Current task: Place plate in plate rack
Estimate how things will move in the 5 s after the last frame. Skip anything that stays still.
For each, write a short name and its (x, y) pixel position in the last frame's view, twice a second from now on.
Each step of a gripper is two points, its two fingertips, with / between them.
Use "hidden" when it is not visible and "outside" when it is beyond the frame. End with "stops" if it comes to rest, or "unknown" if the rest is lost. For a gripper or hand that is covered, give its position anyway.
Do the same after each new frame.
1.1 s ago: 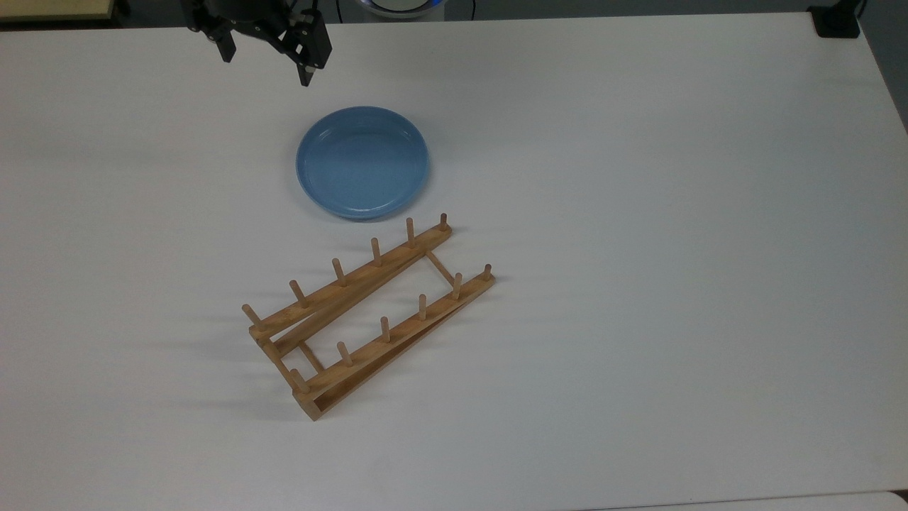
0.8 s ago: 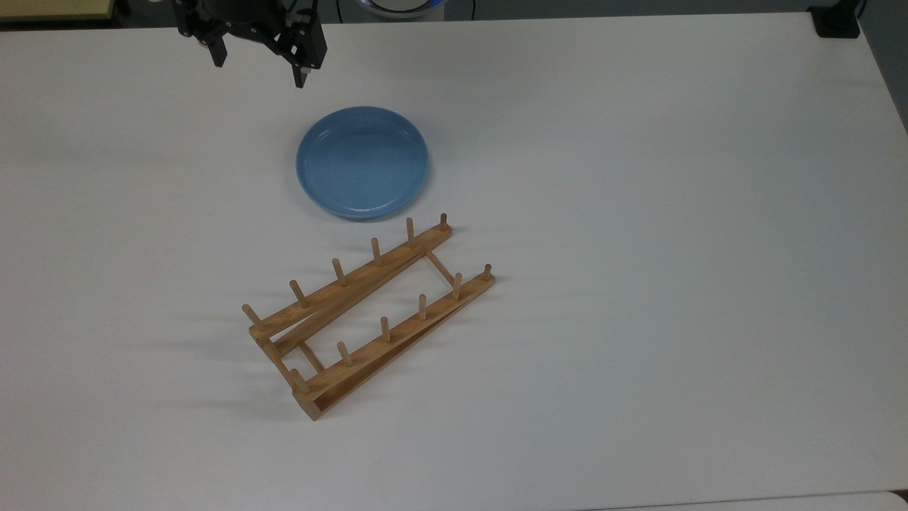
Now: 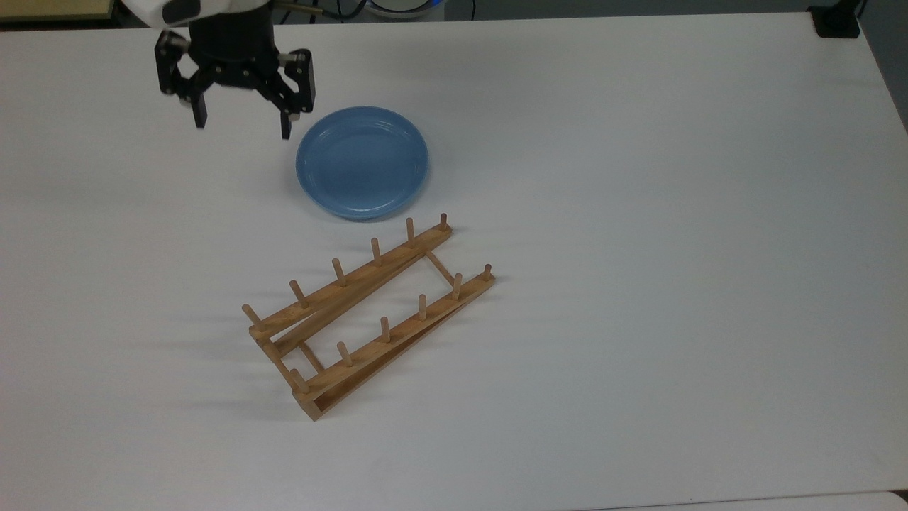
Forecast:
blue plate: (362, 163) (362, 163) (362, 163) (366, 166) (359, 165) (306, 142) (277, 161) (396, 183) (437, 191) (439, 205) (432, 216)
gripper: (207, 118)/(284, 130) (239, 169)/(302, 164) (275, 183)/(322, 173) (303, 188)/(327, 182) (308, 184)/(313, 183) (231, 151)/(235, 150) (186, 141)/(191, 141) (311, 133)/(316, 134) (386, 145)/(389, 147) (405, 160)/(408, 162) (400, 176)/(402, 178)

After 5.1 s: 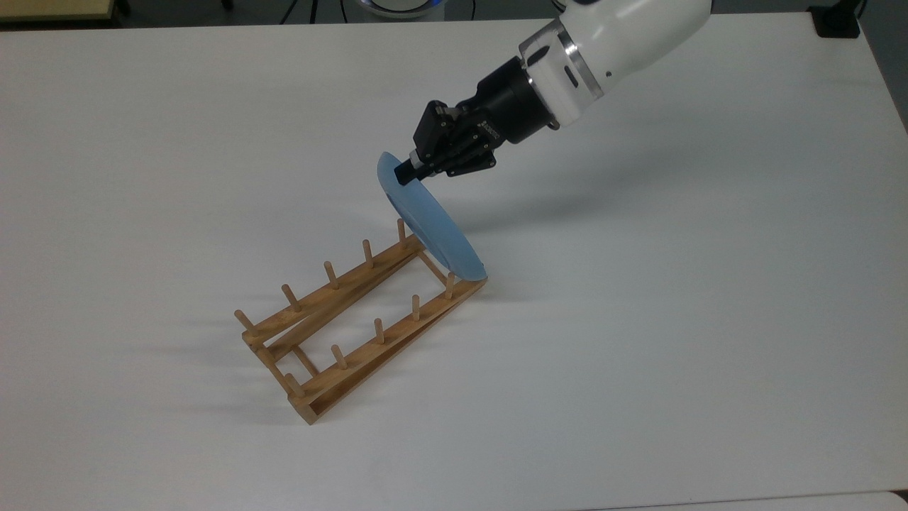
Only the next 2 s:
gripper: (402, 179)/(404, 180) (405, 182)/(420, 192) (416, 165)/(461, 196) (481, 120)/(555, 128) (360, 68)/(435, 76)

